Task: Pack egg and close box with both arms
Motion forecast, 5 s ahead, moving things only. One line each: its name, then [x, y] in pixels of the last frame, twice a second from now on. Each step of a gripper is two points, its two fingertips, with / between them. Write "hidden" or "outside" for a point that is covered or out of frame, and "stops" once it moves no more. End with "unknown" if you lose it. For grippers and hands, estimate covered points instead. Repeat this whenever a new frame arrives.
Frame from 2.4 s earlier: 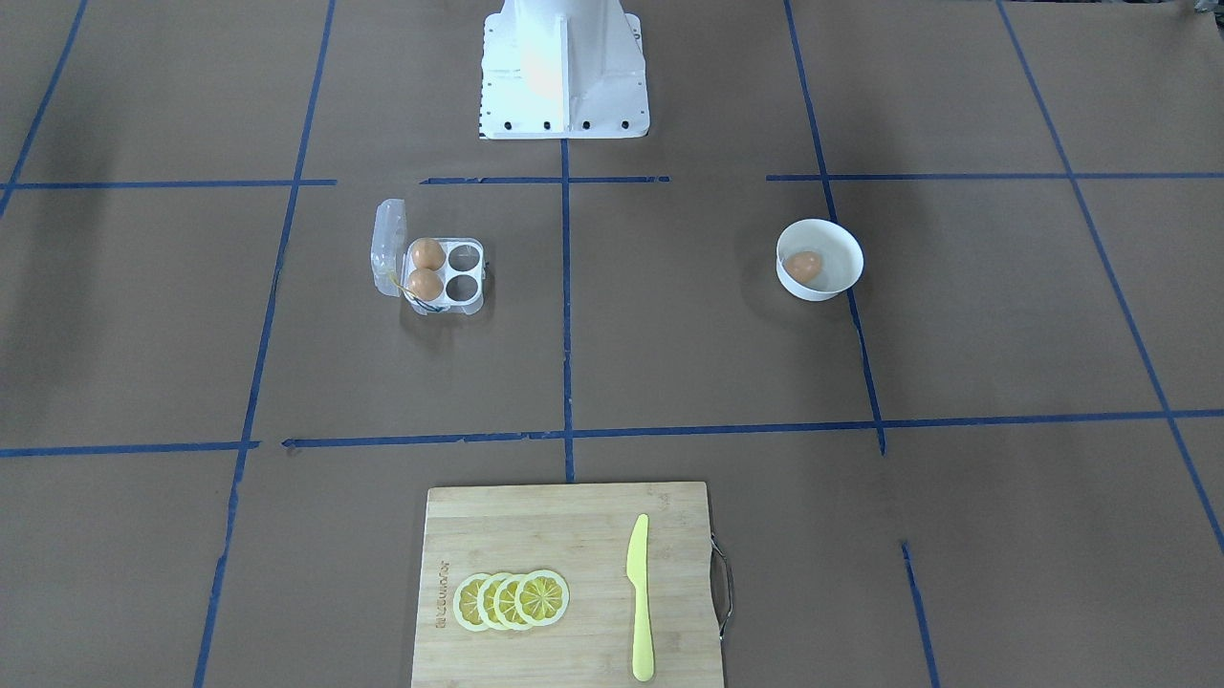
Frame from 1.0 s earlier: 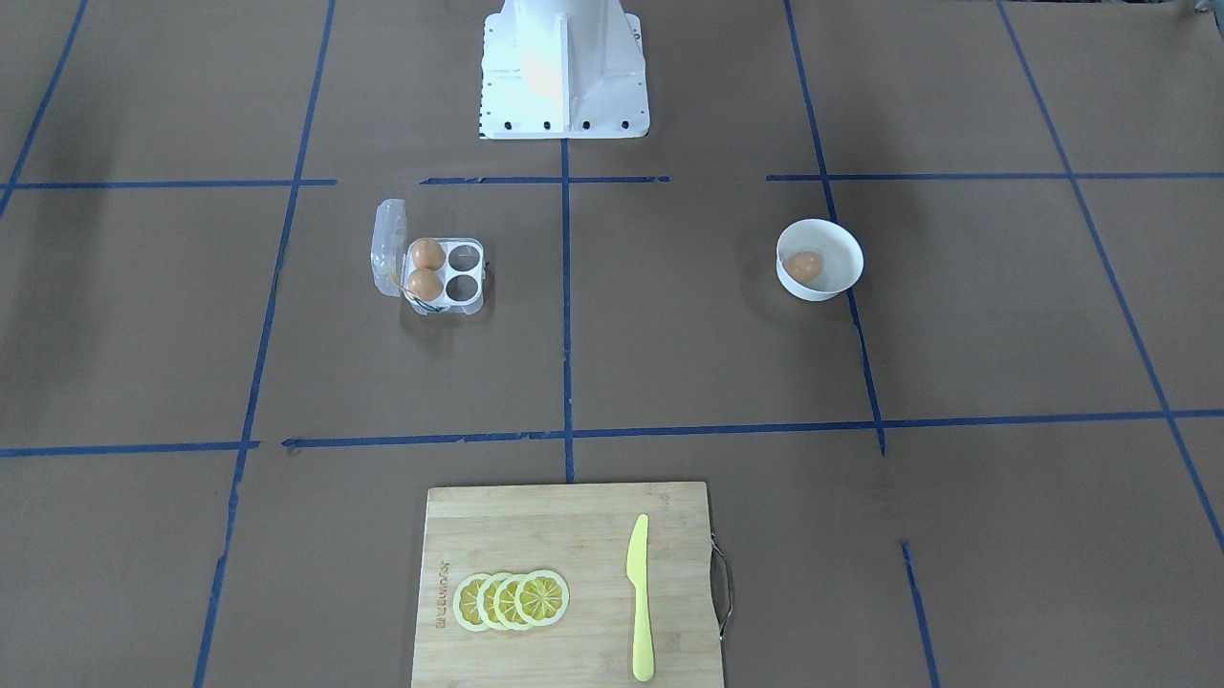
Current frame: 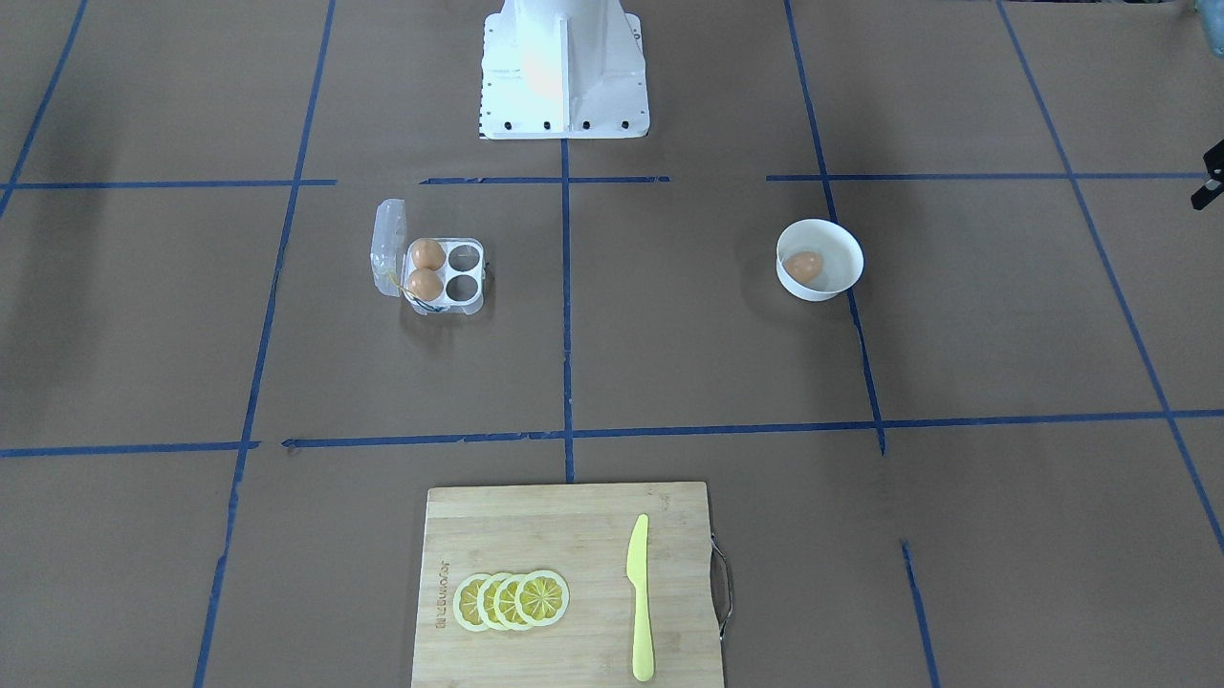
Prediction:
robot's left gripper: outside/[1194, 204] [1109, 237]/[1049, 201] [970, 237]/[917, 200] [860, 237]/[819, 201] [821, 235]/[788, 203] [828, 243]/[797, 213] [832, 269]/[800, 240] [827, 275]/[795, 247] [823, 282]/[791, 254] [820, 287]/[791, 261] [824, 285]/[801, 265]

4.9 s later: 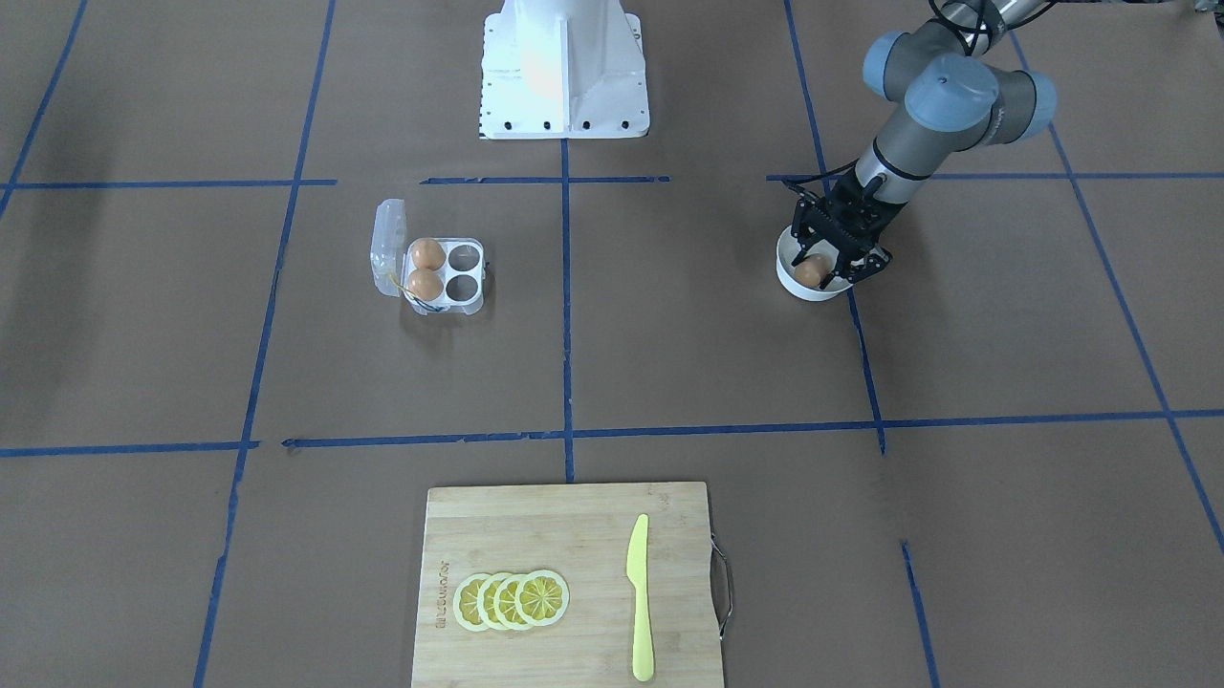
brown egg: [811, 271] [769, 266] [726, 262] [651, 256] [517, 248] [490, 248] [462, 248] stops
robot's left gripper: [823, 285]/[799, 265] [830, 279]/[804, 259] [791, 275]/[759, 259] [637, 257]/[603, 251] [493, 255]/[459, 253] [472, 250]/[438, 249] [471, 248]/[438, 247] [478, 247]/[433, 246] [479, 248]/[431, 246] [527, 244]/[479, 239] [662, 252]/[612, 243]
robot's right gripper: outside outside outside outside outside outside outside outside outside outside [135, 254]/[74, 270]

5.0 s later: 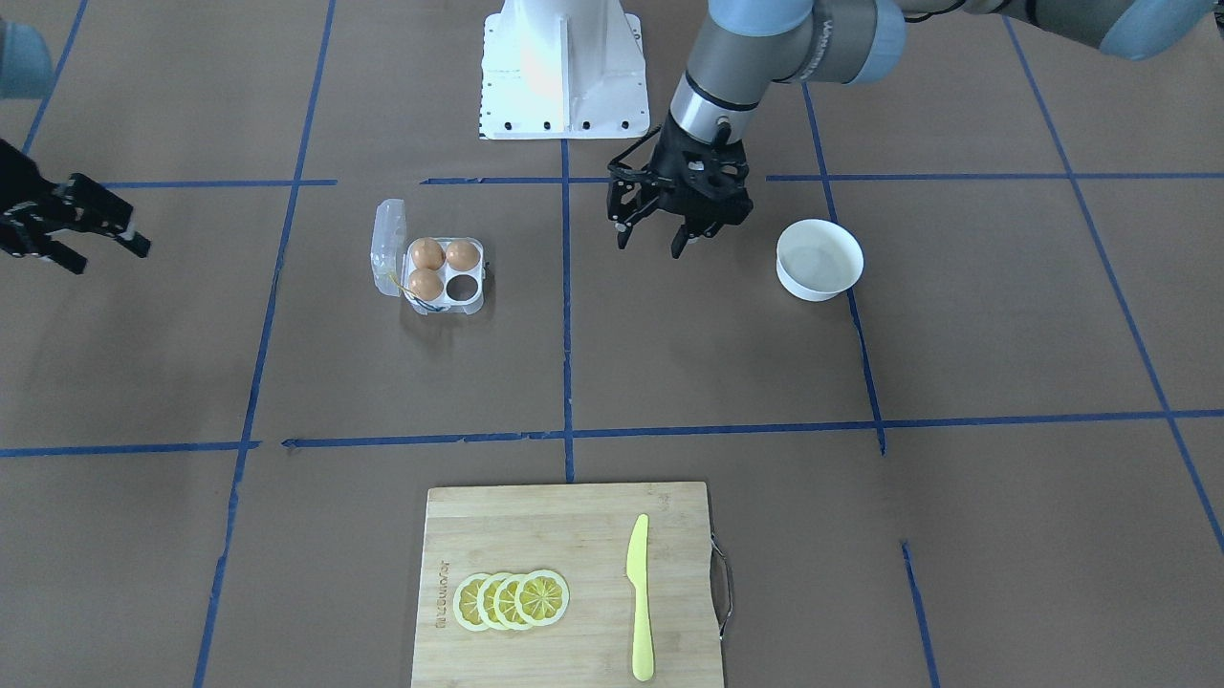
robot's left gripper: [670, 254]/[620, 245] [734, 269]/[684, 261] [807, 290]/[755, 280] [933, 295]/[875, 283] [1052, 275]/[994, 252] [1215, 259]/[1151, 235] outside outside outside outside outside
robot's right gripper: [150, 255]/[91, 271] [393, 258]/[338, 269] [561, 207]/[498, 216] [529, 163]/[460, 174] [360, 182]/[289, 187] [121, 197]/[41, 207] outside outside outside stops

